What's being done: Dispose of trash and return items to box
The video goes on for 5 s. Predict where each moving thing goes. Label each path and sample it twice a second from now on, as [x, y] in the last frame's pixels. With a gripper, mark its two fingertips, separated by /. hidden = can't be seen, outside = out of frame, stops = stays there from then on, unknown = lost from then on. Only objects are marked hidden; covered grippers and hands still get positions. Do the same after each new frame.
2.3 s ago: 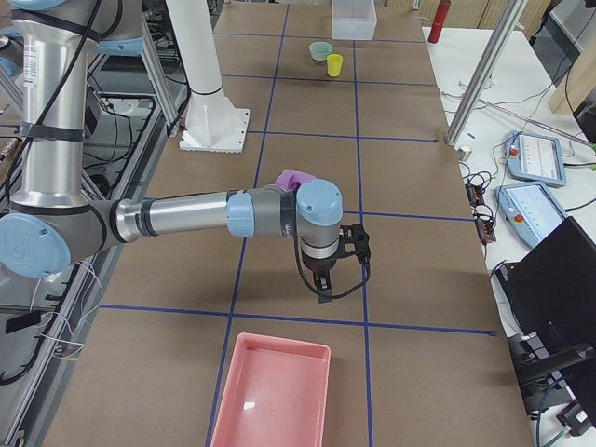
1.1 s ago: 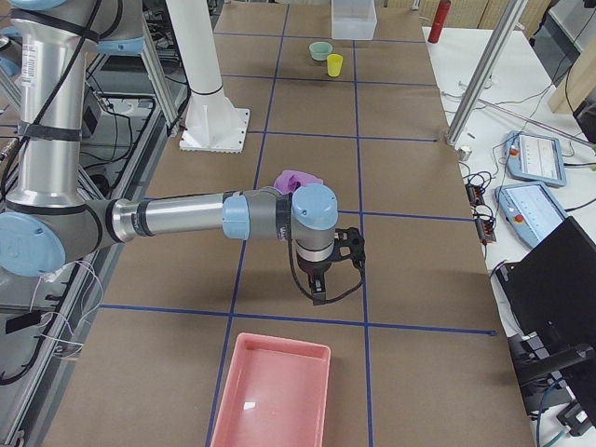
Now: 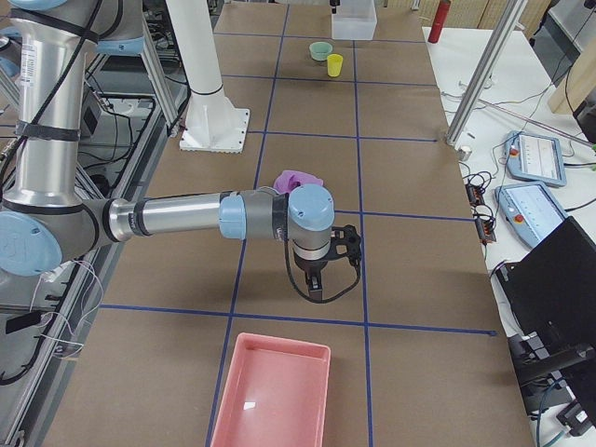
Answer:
mint green bowl: [320, 51] [320, 51] [320, 51] [322, 51] [324, 47] [326, 33] [339, 19] [360, 3] [360, 7] [358, 13] [356, 18]
robot's left gripper: [337, 10]/[333, 17] [333, 28]/[330, 36] [330, 42]/[327, 49] [327, 46]/[325, 52] [323, 48]/[323, 48] [323, 35]/[323, 35] [348, 9]/[347, 9] [363, 3]/[363, 3] [362, 6]/[362, 6] [357, 15]/[356, 15] [356, 21]/[355, 21]
robot's right gripper: [310, 263]/[315, 295] [310, 261]/[315, 293] [311, 260]/[316, 292] [310, 259]/[316, 291] [310, 257]/[315, 290] [310, 256]/[315, 289] [310, 255]/[314, 288] [312, 250]/[317, 282] [314, 247]/[318, 278] stops

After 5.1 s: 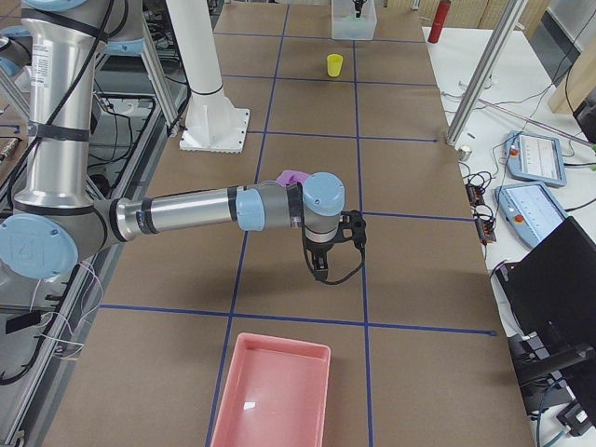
purple cloth: [298, 186] hidden hidden [298, 186] [297, 186] [295, 190] [297, 212] [298, 230] [297, 237] [296, 243] [294, 253]
robot's left gripper: [357, 20]/[357, 21] [371, 4]/[370, 7] [368, 2]/[368, 7] [362, 6]/[363, 11] [362, 7]/[362, 11] [361, 10]/[361, 14] [355, 29]/[356, 34] [346, 49]/[346, 53] [336, 55]/[335, 61] stops
robot's right gripper: [315, 244]/[319, 274] [325, 218]/[326, 246] [322, 182]/[318, 205] [308, 169]/[302, 189] [301, 175]/[297, 188] [298, 171]/[298, 171] [301, 182]/[301, 182] [302, 216]/[302, 217] [301, 226]/[301, 227] [299, 227]/[299, 228] [300, 236]/[300, 237]

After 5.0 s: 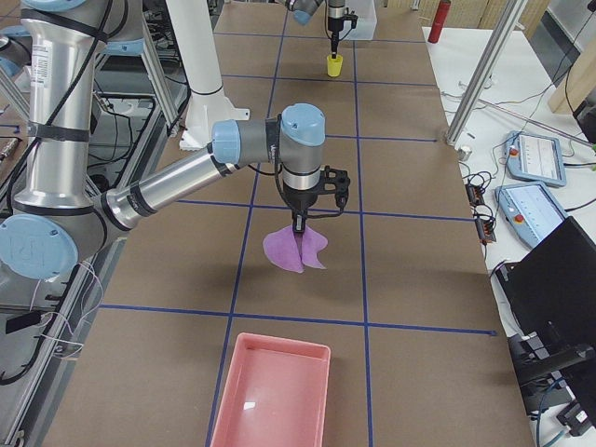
yellow cup: [334, 65] [335, 65] [336, 64] [341, 52] [351, 26] [357, 6] [354, 3] [349, 5] [344, 7] stops
purple cloth: [295, 249] [286, 303] [276, 357] [273, 394] [278, 408] stops
robot's left gripper: [334, 58]/[333, 62] [334, 61]/[334, 61] [335, 61]/[335, 61] [341, 53]/[340, 54] [351, 25]/[351, 25] outside outside [348, 2]/[348, 2] [344, 4]/[344, 4] [343, 6]/[342, 6] [350, 1]/[347, 4]
robot's right gripper: [300, 234]/[300, 235] [298, 275]/[298, 276] [280, 339]/[280, 340] [281, 380]/[282, 390] [299, 350]/[302, 385] [321, 302]/[321, 339] [329, 259]/[328, 293] [328, 220]/[325, 249] [322, 199]/[319, 227] [322, 189]/[319, 216] [322, 187]/[319, 213]

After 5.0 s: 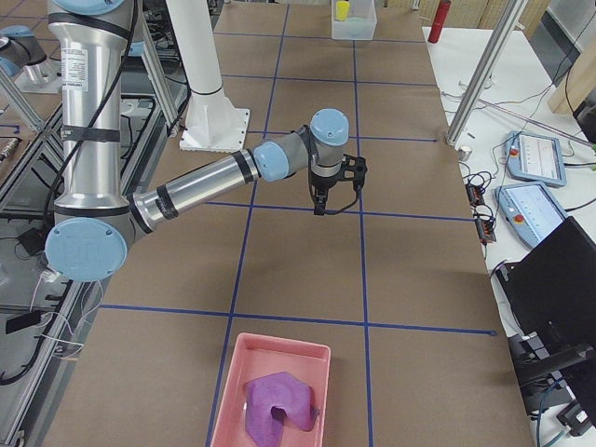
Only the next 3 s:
robot's left gripper: [349, 1]/[346, 5] outside outside [350, 3]/[349, 9] [346, 4]/[344, 12] [343, 4]/[341, 11] [336, 1]/[333, 8]
robot's right gripper: [322, 187]/[319, 213] [320, 190]/[317, 216] [319, 203]/[315, 231] [317, 216]/[313, 245] [315, 231]/[312, 261] [316, 237]/[313, 268] [318, 238]/[316, 268]

